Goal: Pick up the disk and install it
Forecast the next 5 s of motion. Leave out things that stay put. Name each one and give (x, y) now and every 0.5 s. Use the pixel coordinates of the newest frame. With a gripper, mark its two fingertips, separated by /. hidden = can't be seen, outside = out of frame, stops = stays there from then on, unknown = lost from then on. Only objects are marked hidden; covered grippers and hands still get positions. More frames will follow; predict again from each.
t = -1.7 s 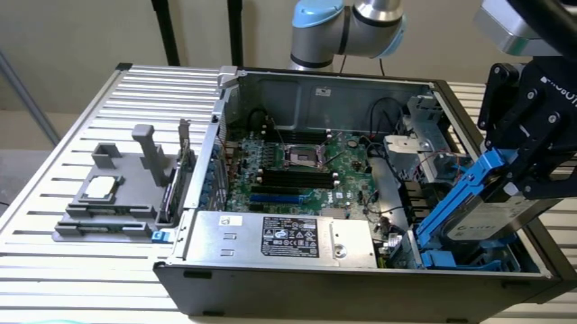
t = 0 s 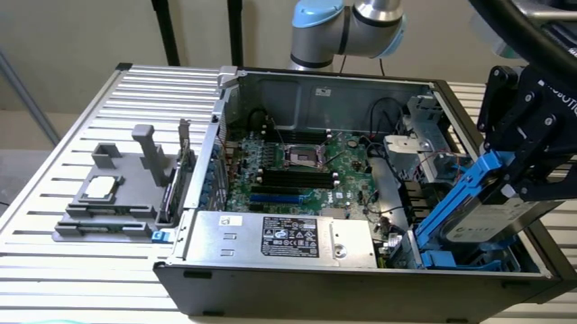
hard disk in blue caddy: (481, 205) (481, 205) (480, 206) (479, 206) (478, 207) (478, 207) (477, 207) (476, 208) (476, 209) (475, 210) (470, 217)
black two-finger gripper: (482, 201)/(477, 183) (481, 201)/(476, 183) (479, 201)/(474, 183) (478, 202)/(473, 184) (477, 202)/(471, 184) (476, 203)/(470, 185) (474, 203)/(469, 185) (473, 205)/(468, 186) (472, 206)/(467, 187) (472, 207)/(466, 188) (470, 209)/(463, 183)

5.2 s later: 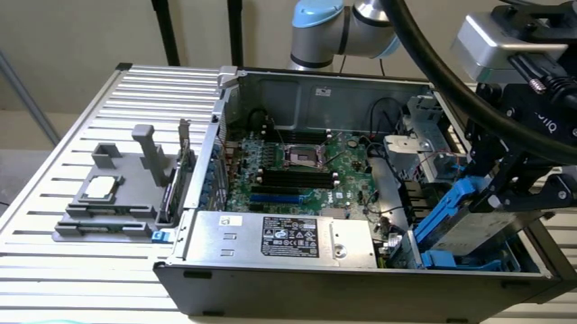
hard disk in blue caddy: (468, 221) (452, 242) (445, 250) stops
black two-finger gripper: (470, 210)/(462, 181) (468, 211)/(460, 181) (468, 211)/(460, 181) (469, 208)/(461, 184) (467, 202)/(463, 190) (467, 199)/(463, 193) (467, 199)/(463, 193) (469, 199)/(465, 193) (476, 199)/(473, 193) (482, 201)/(478, 195) (485, 205)/(481, 199)

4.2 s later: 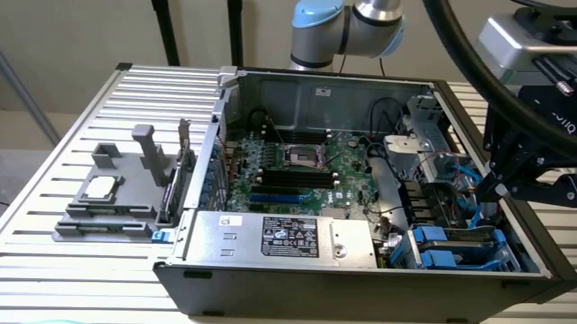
black two-finger gripper: (480, 199)/(476, 193) (483, 203)/(479, 196) (486, 207)/(482, 200) (489, 211)/(485, 204) (492, 214)/(488, 208) (484, 214)/(481, 208) (479, 209)/(475, 203) (477, 211)/(473, 205) (477, 219)/(473, 212) stops

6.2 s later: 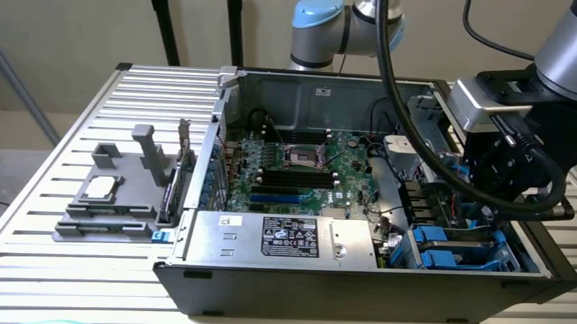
black two-finger gripper: (469, 219)/(465, 212) (475, 223)/(472, 216) (481, 225)/(477, 219) (481, 223)/(478, 217) stops

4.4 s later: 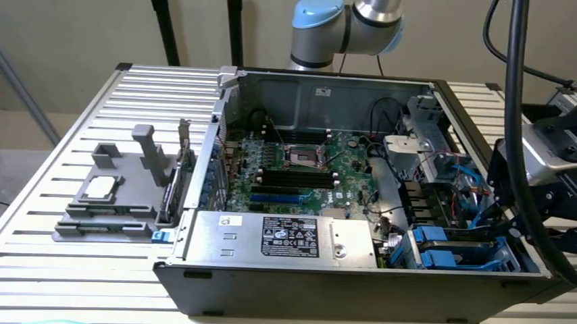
black two-finger gripper: (482, 220)/(480, 213) (482, 220)/(479, 214) (481, 222)/(478, 216) (480, 224)/(477, 218) (477, 226)/(474, 219) (469, 228)/(466, 222) (463, 231)/(460, 224) (459, 232)/(457, 226) (456, 234)/(453, 228) stops

